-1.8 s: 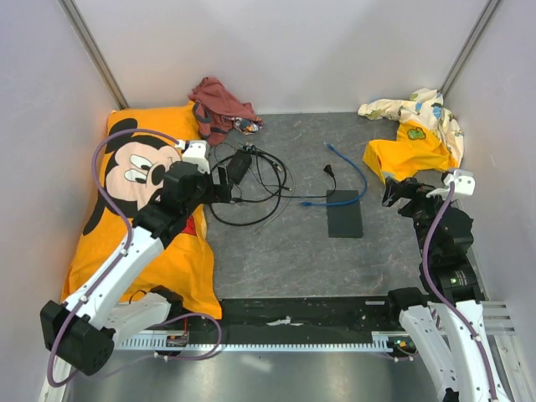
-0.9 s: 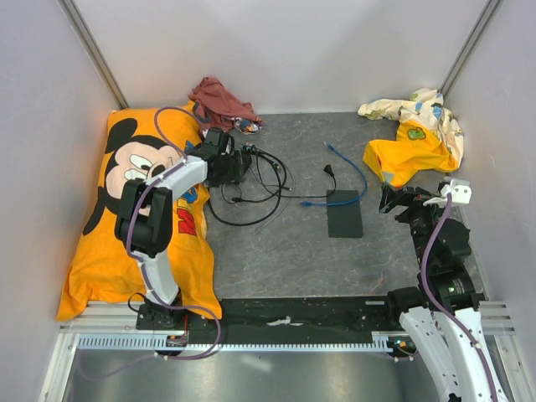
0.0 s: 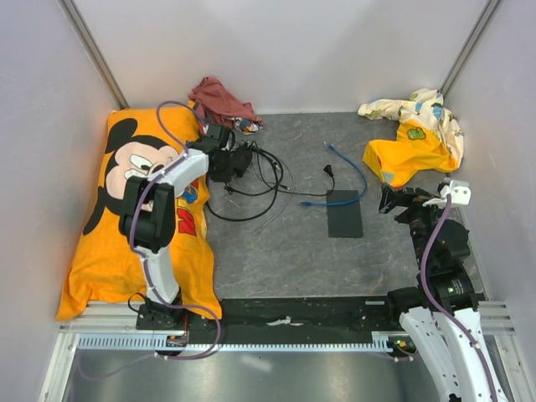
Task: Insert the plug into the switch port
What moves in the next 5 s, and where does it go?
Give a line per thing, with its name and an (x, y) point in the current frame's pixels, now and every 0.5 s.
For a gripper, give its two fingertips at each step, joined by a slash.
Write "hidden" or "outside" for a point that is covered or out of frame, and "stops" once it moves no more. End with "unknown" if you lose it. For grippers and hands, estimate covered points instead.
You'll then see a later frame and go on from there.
black power adapter with cord: (240, 161) (195, 129) (220, 188) (240, 229) (256, 243) (259, 254) (259, 255) (259, 255) (259, 255) (258, 252) (257, 250)
blue ethernet cable: (345, 180) (345, 180) (349, 182) (351, 183) (351, 183) (351, 183) (351, 183) (351, 183) (351, 183) (351, 183) (334, 165)
robot's left gripper: (228, 180)/(228, 180) (187, 119)/(187, 119) (208, 167)/(208, 167) (248, 228)/(248, 228) (268, 239)/(270, 239) (253, 242)/(273, 246) (209, 241)/(223, 237) (210, 241)/(218, 238) (213, 237)/(213, 237) (221, 197)/(221, 197) (231, 194)/(231, 194)
robot's right gripper: (384, 183)/(415, 187) (357, 189)/(385, 188) (333, 202)/(356, 201) (333, 199)/(356, 199) (333, 202)/(356, 202) (333, 202)/(356, 201) (331, 204)/(354, 203) (331, 206)/(353, 204) (333, 204)/(357, 204) (353, 194)/(376, 207) (341, 178)/(360, 194)

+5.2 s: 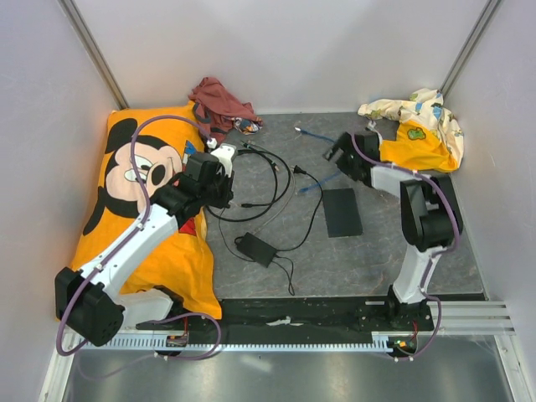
blue ethernet cable: (327, 157) (303, 149) stops
robot's left gripper: (231, 195)/(231, 195) (234, 198)/(234, 198) (277, 219)/(277, 219) (305, 230)/(305, 230) (323, 231)/(323, 231) stops
robot's right gripper: (324, 156)/(342, 169) (311, 165)/(333, 170) (333, 186)/(358, 189) (356, 192)/(378, 204) (347, 196)/(367, 209) (345, 197)/(364, 209) (345, 196)/(362, 209) (344, 195)/(360, 208) stops

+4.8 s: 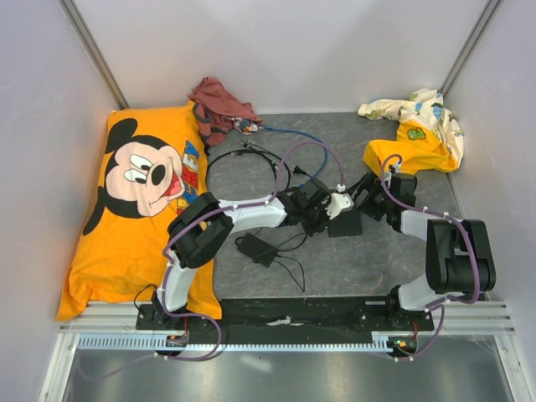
flat black network switch: (343, 213) (344, 213) (344, 213) (344, 213) (344, 213) (344, 213) (345, 213) (344, 216) (344, 221) stops
robot's left gripper: (322, 230)/(322, 230) (324, 230)/(324, 230) (320, 229)/(320, 229) (323, 230)/(323, 230) (323, 231)/(323, 231) (324, 231)/(324, 231) (326, 232)/(326, 232) (328, 233)/(328, 233) (328, 240)/(328, 240) (330, 241)/(330, 241) (324, 235)/(326, 237)
robot's right gripper: (342, 194)/(358, 207) (341, 194)/(357, 206) (341, 194)/(357, 206) (341, 194)/(357, 206) (341, 194)/(357, 206) (341, 193)/(357, 206) (342, 197)/(358, 210) (342, 200)/(358, 212) (335, 204)/(351, 215) (341, 207)/(356, 221) (342, 209)/(357, 223)

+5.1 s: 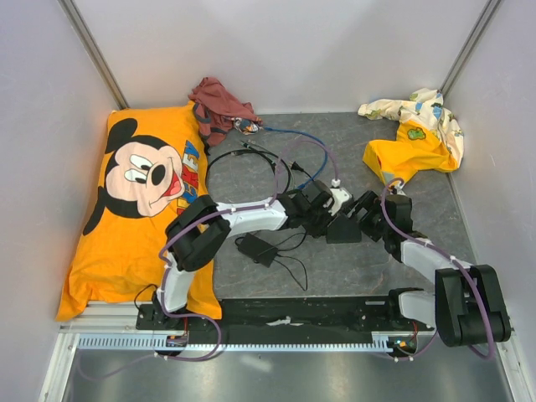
black power adapter with cord: (257, 250) (257, 250) (257, 250) (242, 246) (235, 246) stops
flat black network switch: (343, 219) (341, 219) (341, 219) (289, 224) (284, 224) stops
blue ethernet cable: (304, 150) (304, 150) (304, 150) (302, 150) (302, 151) (301, 151) (301, 152) (301, 152) (325, 169) (326, 183) (335, 214)
robot's left gripper: (319, 226)/(324, 232) (284, 206)/(303, 218) (246, 242)/(267, 249) (211, 225)/(233, 226) (198, 189)/(223, 191) (195, 189)/(220, 196) (195, 187)/(219, 194) (195, 187)/(219, 194) (196, 187)/(219, 194) (207, 187)/(230, 191) (253, 195)/(269, 192)
robot's right gripper: (341, 211)/(358, 225) (345, 211)/(365, 224) (332, 212)/(355, 220) (285, 228)/(308, 231) (296, 189)/(321, 186) (299, 183)/(312, 163) (308, 188)/(312, 175) (306, 186)/(307, 179) (307, 188)/(307, 188) (299, 185)/(299, 185) (304, 209)/(304, 209)

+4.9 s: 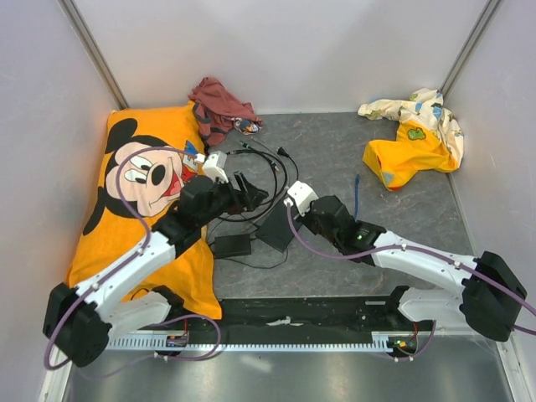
blue ethernet cable: (335, 214) (332, 216) (331, 217) (330, 217) (327, 218) (327, 218) (335, 221) (347, 224) (359, 227) stops
robot's left gripper: (250, 194)/(266, 192) (277, 190)/(288, 187) (287, 189)/(291, 188) (290, 191)/(290, 191) (287, 197)/(287, 197) (289, 195)/(289, 195) (289, 196)/(289, 196) (280, 186)/(293, 187) (280, 197)/(295, 201) (278, 203)/(292, 208) (278, 204)/(292, 209)
robot's right gripper: (305, 209)/(305, 209) (304, 211)/(304, 211) (301, 213)/(301, 213) (292, 218)/(302, 209) (289, 207)/(301, 197) (287, 209)/(296, 201) (291, 206)/(291, 206) (313, 223)/(313, 223) (319, 226)/(319, 226) (313, 224)/(313, 224) (313, 221)/(313, 221)

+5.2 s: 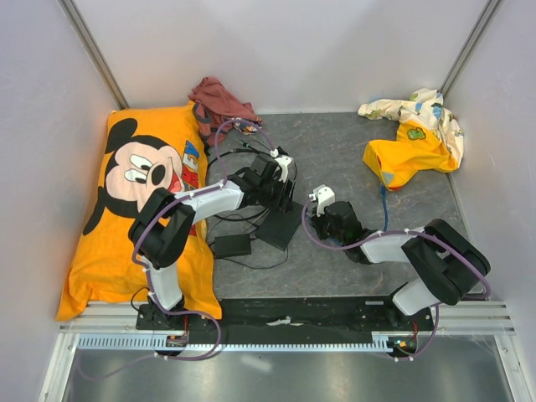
flat black network switch: (281, 224) (280, 224) (278, 224) (273, 224) (269, 227) (266, 225) (264, 223) (266, 229) stops
blue ethernet cable: (358, 227) (357, 227) (355, 227) (352, 227) (349, 229) (346, 228) (345, 228) (346, 229) (346, 233) stops
coiled black cable: (245, 183) (244, 183) (242, 183) (240, 182) (238, 182) (236, 180) stops
robot's left gripper: (278, 204)/(292, 209) (279, 202)/(292, 208) (279, 197)/(292, 202) (279, 194)/(291, 200) (277, 199)/(289, 205) (275, 199)/(287, 202) (274, 196)/(287, 196) (273, 200)/(287, 200) (247, 173)/(268, 172) (182, 157)/(212, 156) (176, 164)/(207, 164)
robot's right gripper: (313, 221)/(313, 221) (313, 219)/(313, 219) (311, 219)/(311, 219) (306, 223)/(306, 223) (303, 225)/(303, 225) (297, 223)/(297, 223) (295, 221)/(295, 221) (294, 225)/(299, 220) (281, 212)/(297, 196) (242, 199)/(250, 182) (235, 203)/(240, 191)

